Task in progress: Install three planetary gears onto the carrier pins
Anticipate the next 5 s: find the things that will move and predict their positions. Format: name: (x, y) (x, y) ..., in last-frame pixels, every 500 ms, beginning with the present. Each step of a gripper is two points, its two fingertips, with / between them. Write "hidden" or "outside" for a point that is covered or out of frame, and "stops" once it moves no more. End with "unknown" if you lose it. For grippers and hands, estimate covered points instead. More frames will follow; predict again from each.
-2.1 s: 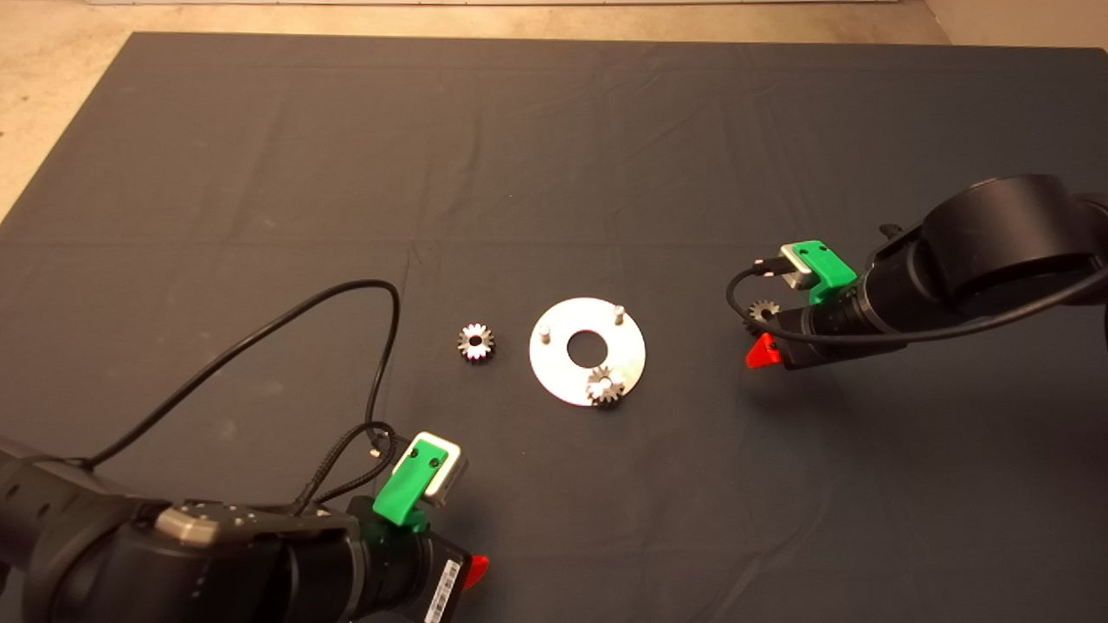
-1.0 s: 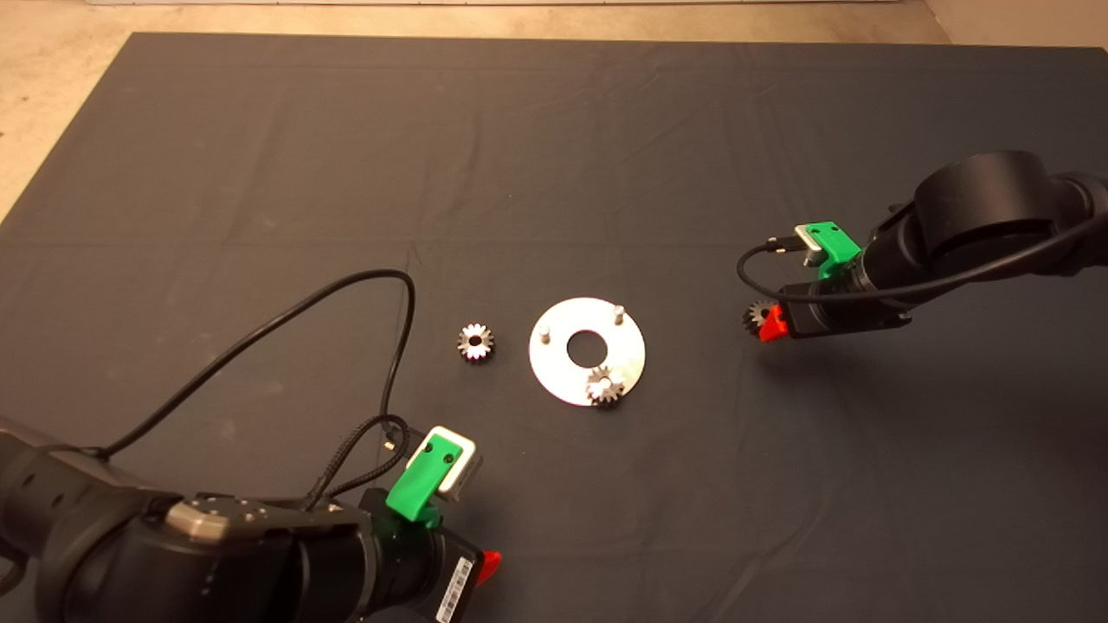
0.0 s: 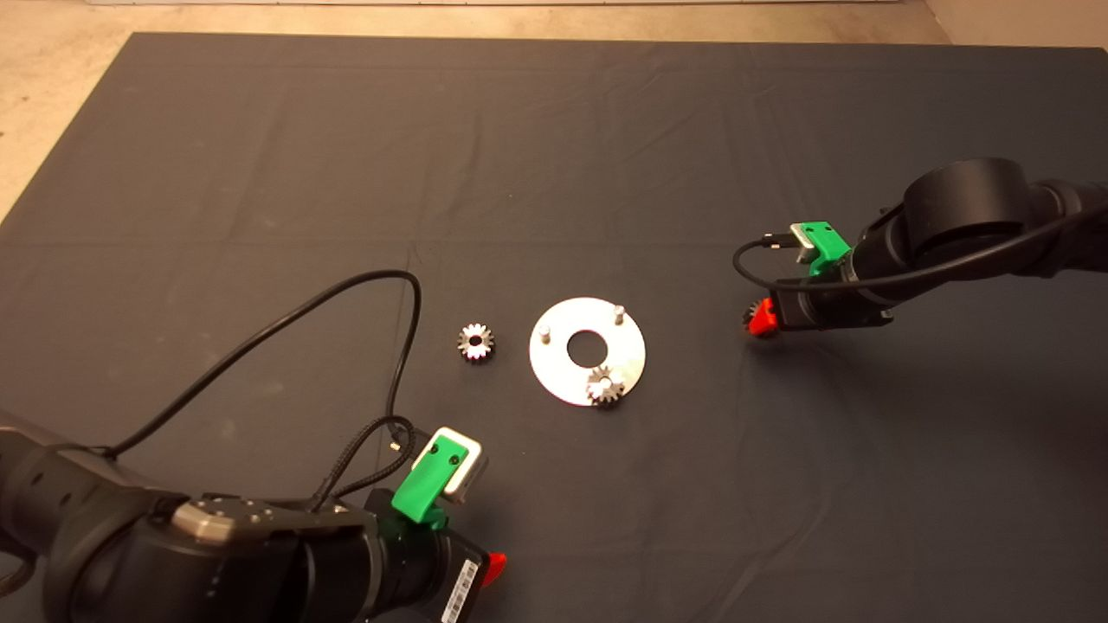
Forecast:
small silver gear: (762, 318) (762, 318) (762, 318) (762, 318) (762, 318) (762, 318) (762, 318) (762, 318) (762, 318) (722, 314) (682, 310)
robot's right gripper: (759, 332)/(817, 330) (751, 323)/(808, 324) (749, 321)/(805, 321) (747, 328)/(794, 329) (749, 324)/(787, 325) (748, 322)/(778, 322) (750, 322)/(778, 322) (751, 322)/(777, 321) (751, 322)/(776, 322) (693, 338)/(717, 334) (672, 313)/(695, 309)

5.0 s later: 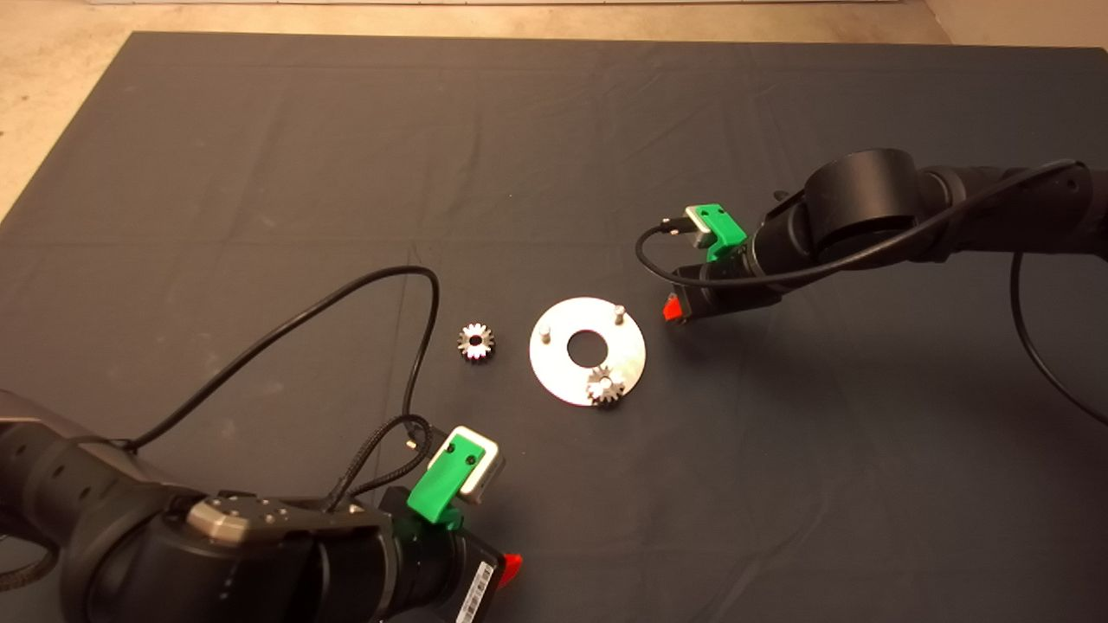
small silver gear: (682, 310) (661, 302) (639, 294) (622, 288) (615, 288) (616, 298) (619, 304) stops
robot's right gripper: (672, 313)/(695, 309) (654, 306)/(677, 302) (617, 301)/(641, 296) (616, 287)/(640, 283) (598, 289)/(622, 284) (611, 301)/(636, 295) (613, 309)/(638, 302) (616, 308)/(640, 301) (614, 301)/(638, 295) (609, 314)/(632, 307) (609, 314)/(633, 307)

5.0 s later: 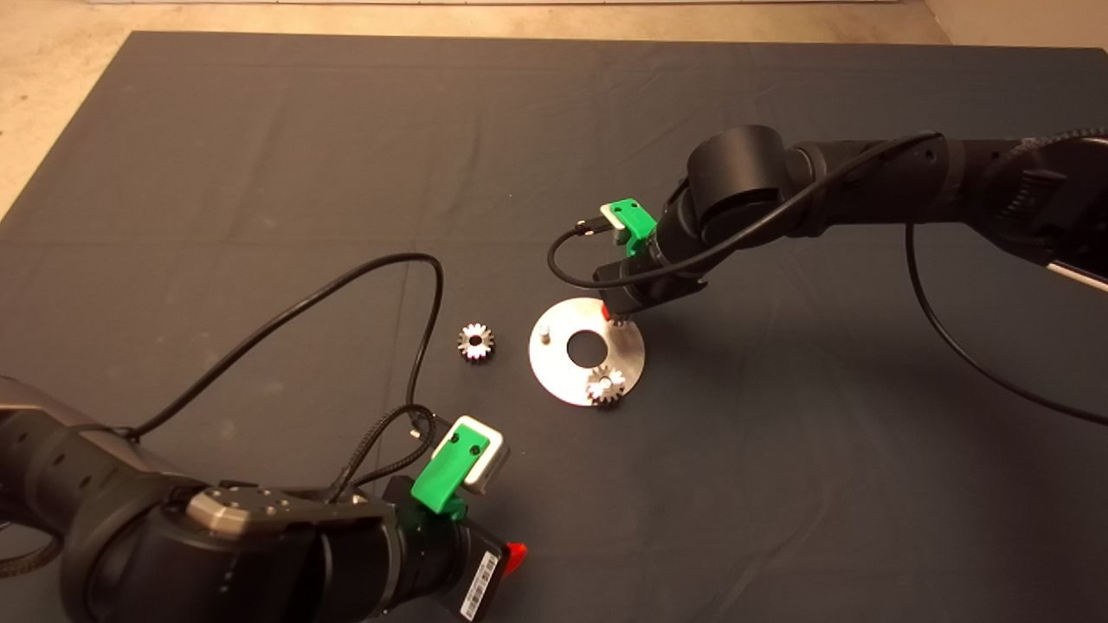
robot's left gripper: (467, 520)/(514, 550) (467, 520)/(514, 550) (468, 520)/(514, 550) (468, 520)/(514, 550) (468, 520)/(515, 550) (467, 517)/(514, 548) (467, 518)/(514, 548) (464, 480)/(510, 512) (449, 461)/(490, 502) (429, 400)/(459, 439) (416, 371)/(442, 408)
robot's right gripper: (609, 314)/(633, 307) (609, 314)/(633, 307) (610, 320)/(633, 311) (610, 319)/(633, 311) (609, 320)/(635, 311) (607, 322)/(644, 309) (621, 287)/(667, 271) (735, 337)/(785, 320) (773, 334)/(828, 317) (803, 347)/(860, 330) (798, 357)/(853, 340)

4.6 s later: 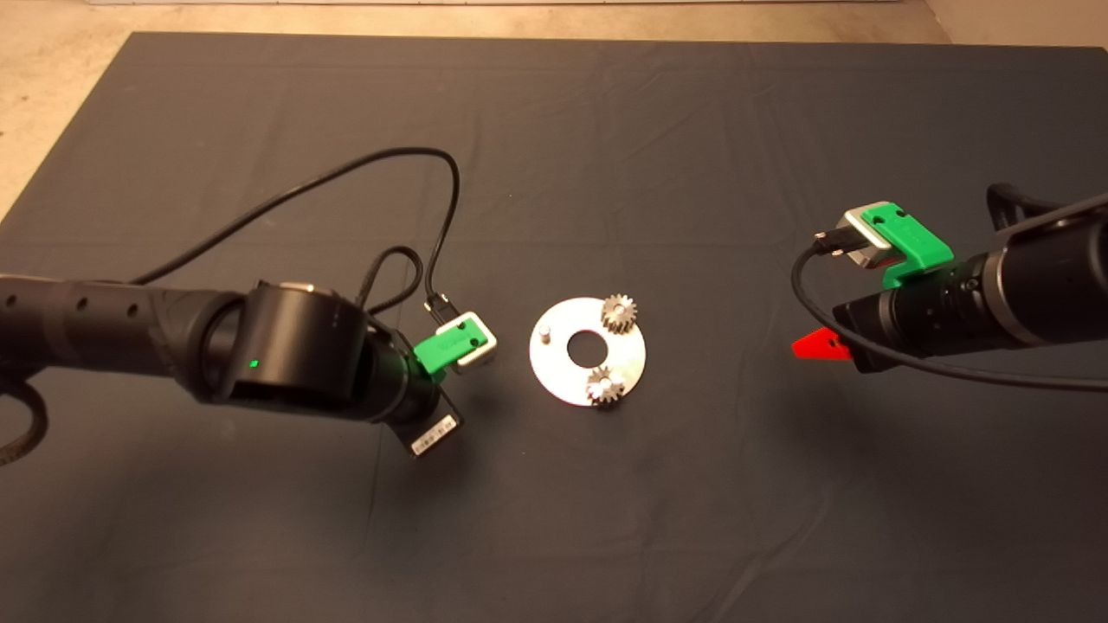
robot's left gripper: (423, 387)/(452, 425) (414, 369)/(440, 407) (444, 343)/(469, 379) (460, 330)/(484, 365) (463, 321)/(487, 355) (465, 324)/(489, 358) (468, 324)/(492, 358) (460, 336)/(484, 369) (466, 337)/(486, 366) stops
robot's right gripper: (802, 348)/(858, 331) (797, 358)/(852, 341) (795, 365)/(850, 348) (795, 365)/(849, 348) (795, 365)/(849, 348) (795, 367)/(850, 349) stops

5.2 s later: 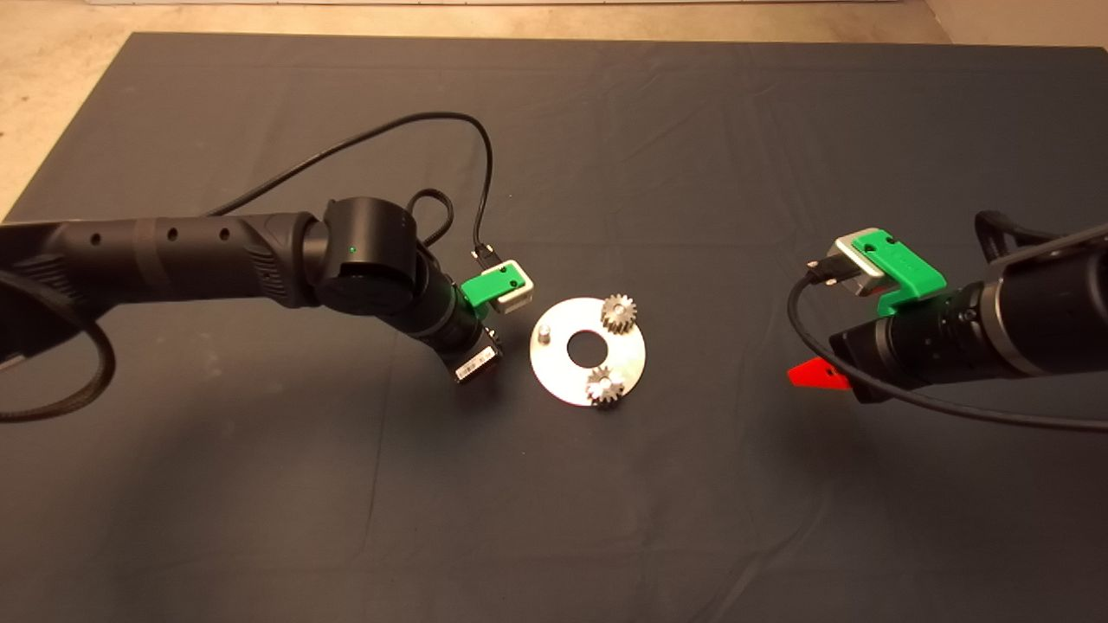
robot's left gripper: (474, 341)/(488, 361) (476, 344)/(488, 361) (485, 360)/(496, 378) (471, 337)/(481, 357) (488, 333)/(497, 353) (521, 328)/(531, 348) (533, 322)/(543, 342) (532, 312)/(541, 331) stops
robot's right gripper: (797, 374)/(851, 355) (800, 369)/(855, 350) (807, 371)/(862, 352) (809, 376)/(863, 356) (811, 386)/(865, 364) stops

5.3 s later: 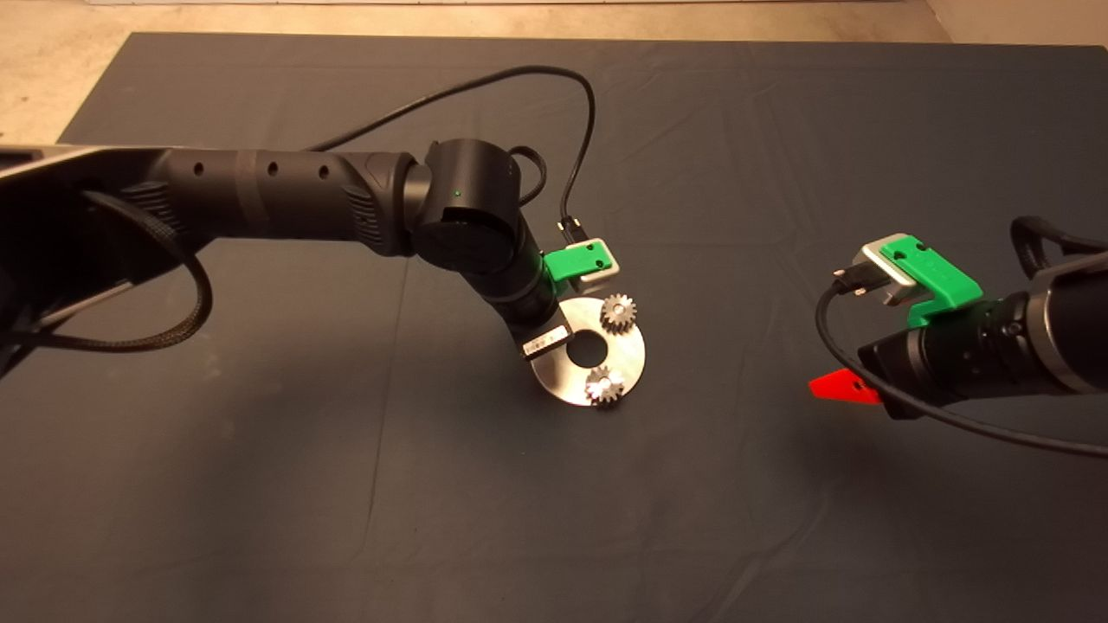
robot's left gripper: (540, 318)/(549, 336) (538, 319)/(547, 337) (537, 318)/(547, 336) (538, 322)/(548, 339) (539, 322)/(548, 339) (540, 328)/(550, 345) (539, 328)/(550, 345) (540, 324)/(554, 347) (541, 322)/(558, 353) (492, 327)/(511, 364) (444, 427)/(473, 473)
robot's right gripper: (818, 386)/(873, 364) (819, 386)/(873, 364) (819, 386)/(873, 364) (819, 386)/(873, 364) (819, 386)/(873, 364) (819, 386)/(873, 364) (818, 386)/(873, 365) (818, 387)/(873, 365) (818, 387)/(873, 365) (803, 391)/(856, 366) (664, 462)/(717, 420)

